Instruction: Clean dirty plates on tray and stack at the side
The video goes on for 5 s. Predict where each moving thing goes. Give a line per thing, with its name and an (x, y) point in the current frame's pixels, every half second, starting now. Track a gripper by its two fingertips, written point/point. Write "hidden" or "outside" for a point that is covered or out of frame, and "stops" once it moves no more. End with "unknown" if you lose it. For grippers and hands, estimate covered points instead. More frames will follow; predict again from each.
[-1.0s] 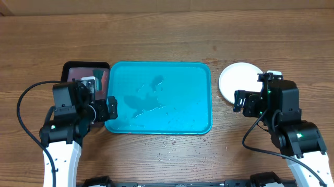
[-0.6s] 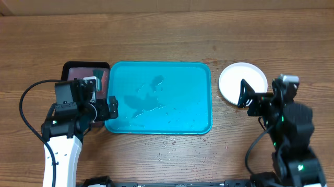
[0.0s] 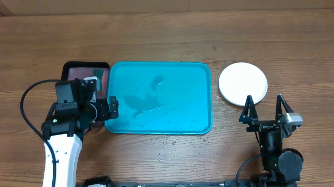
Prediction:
robot's left gripper: (91, 106)/(117, 103) (91, 106)/(117, 103) (91, 106)/(117, 103) (91, 106)/(117, 103) (91, 106)/(117, 103) (86, 93)/(113, 92) (86, 97)/(116, 99) (86, 103)/(116, 106) (90, 109)/(118, 110) stops
robot's right gripper: (249, 96)/(278, 96) (244, 103)/(273, 102) (241, 105)/(269, 104) stops

